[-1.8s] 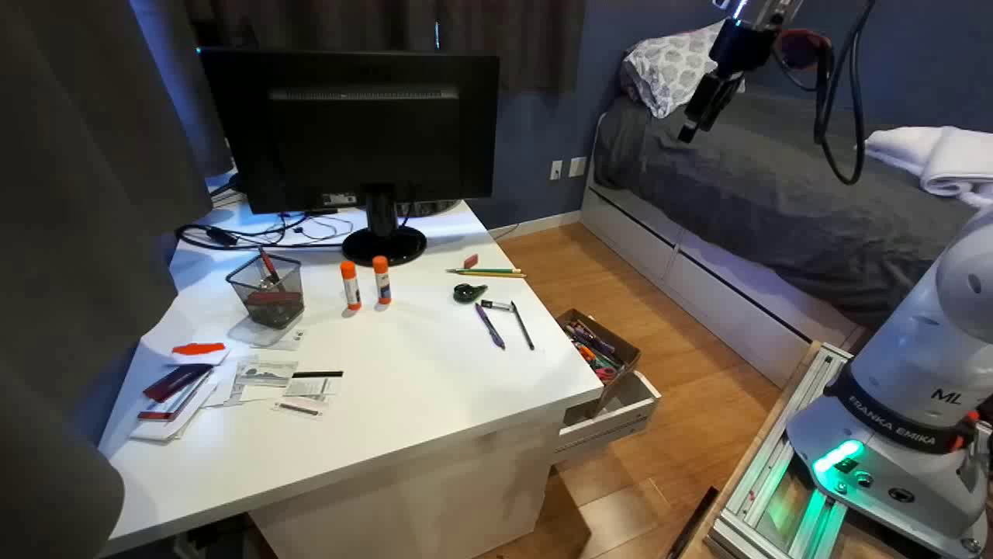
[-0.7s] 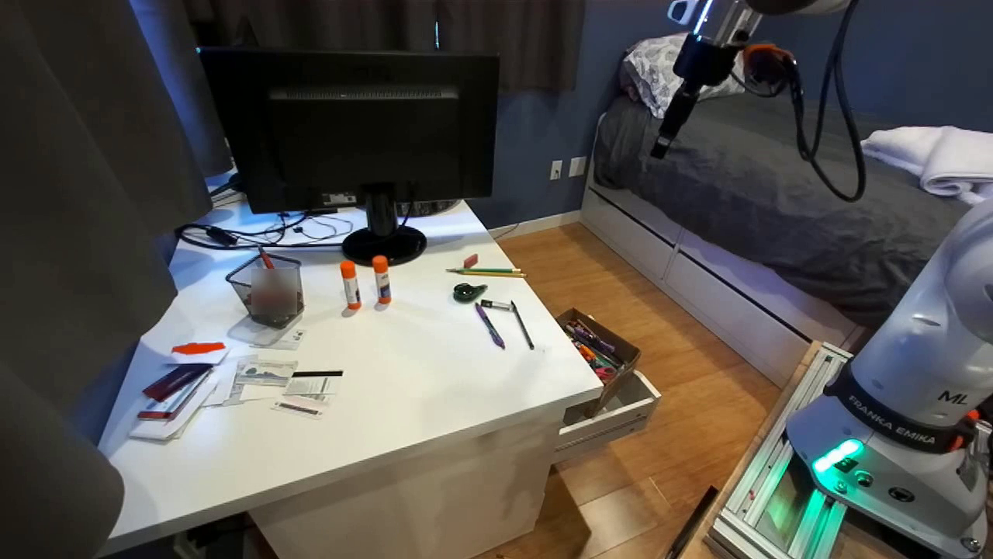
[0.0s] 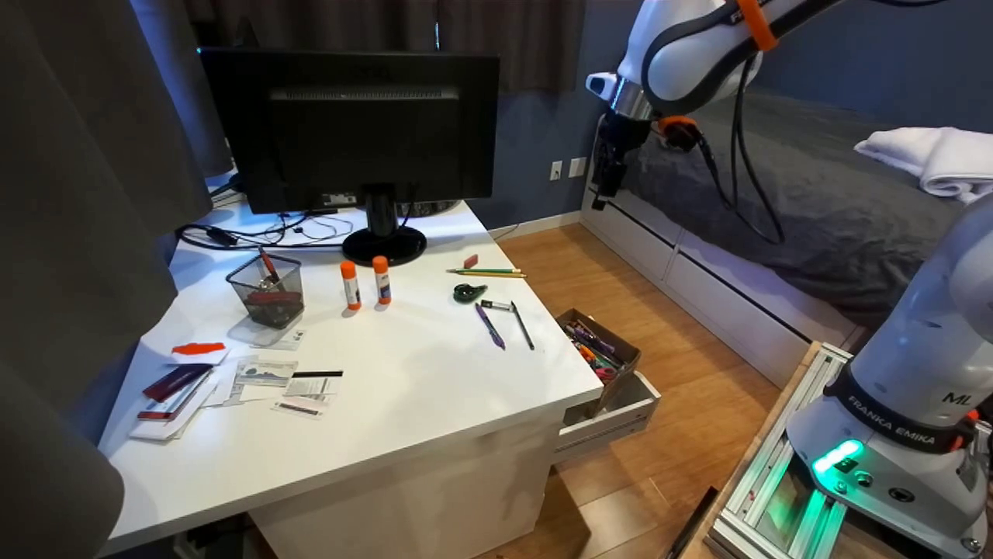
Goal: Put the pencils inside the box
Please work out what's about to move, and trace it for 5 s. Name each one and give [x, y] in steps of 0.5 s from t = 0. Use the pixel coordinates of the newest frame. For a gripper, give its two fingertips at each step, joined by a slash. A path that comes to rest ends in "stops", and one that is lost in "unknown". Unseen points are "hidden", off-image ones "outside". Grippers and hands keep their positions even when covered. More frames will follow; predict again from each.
gripper: [596, 182]/[597, 207] [557, 203]/[558, 227] [542, 213]/[541, 237] [538, 215]/[538, 239] [525, 236]/[524, 253] [514, 251]/[513, 263] [507, 259]/[506, 269] [503, 263]/[502, 270] [501, 266]/[501, 274] [503, 270]/[503, 273] [506, 258]/[506, 261]

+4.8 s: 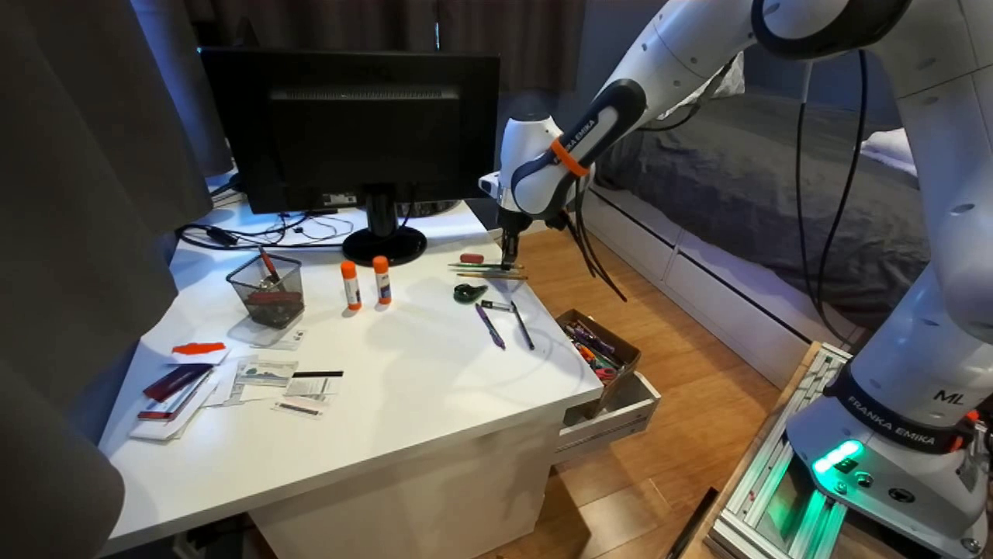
green pencil: [486, 266] [521, 263] [557, 261] [590, 275] [591, 309] [588, 322] [584, 331] [578, 334] stops
gripper: [505, 265]/[505, 268] [517, 259]/[518, 262] [570, 263]/[571, 265] [613, 276]/[614, 278] [611, 311]/[612, 312] [606, 331]/[606, 332] [600, 339]/[600, 341] [589, 342]/[589, 345] [585, 312]/[586, 322] [586, 267]/[586, 282] [555, 230]/[555, 251]

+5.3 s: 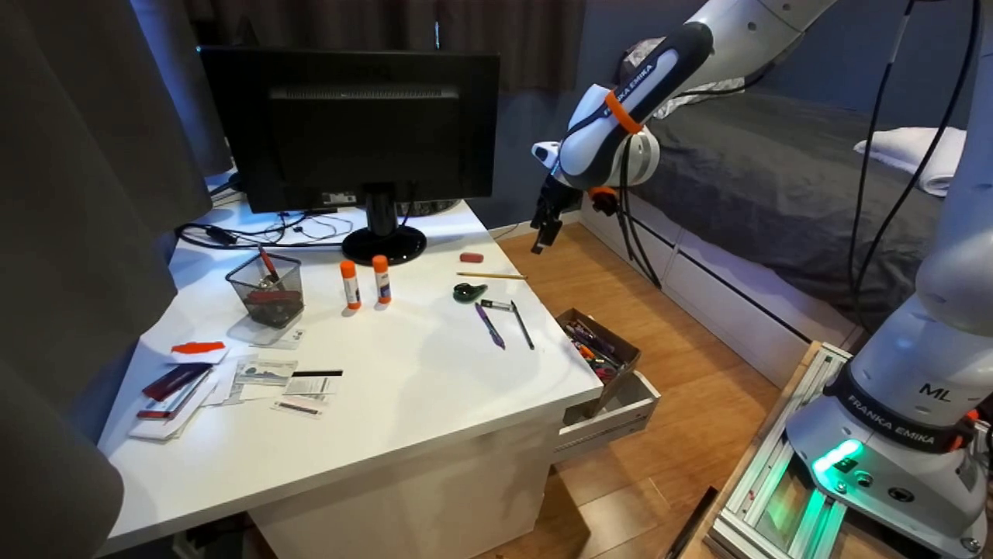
yellow pencil: [492, 276] [492, 276] [492, 276] [493, 276] [493, 275] [512, 270] [556, 273] [591, 292] [602, 313] [586, 331] [577, 337]
gripper: [534, 228]/[535, 252] [520, 240]/[523, 263] [511, 255]/[514, 279] [505, 266]/[506, 279] [503, 273]/[504, 275] [518, 270]/[518, 272] [569, 270]/[570, 272] [610, 287]/[611, 289] [614, 316]/[615, 317] [594, 332]/[594, 333] [585, 341]/[585, 342]

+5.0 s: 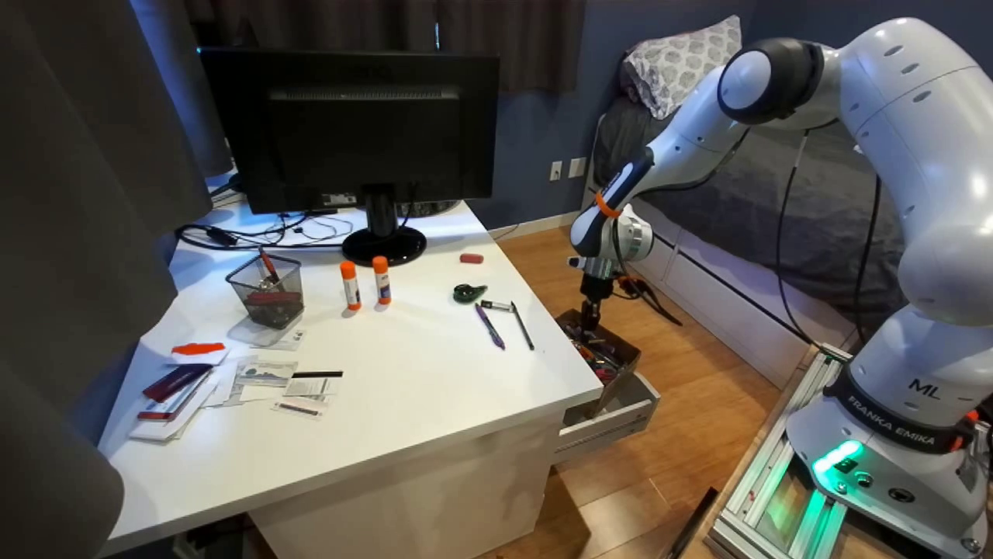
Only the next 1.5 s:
gripper: [585, 341]/[585, 342] [575, 320]/[578, 328] [579, 285]/[581, 297] [602, 266]/[593, 275]

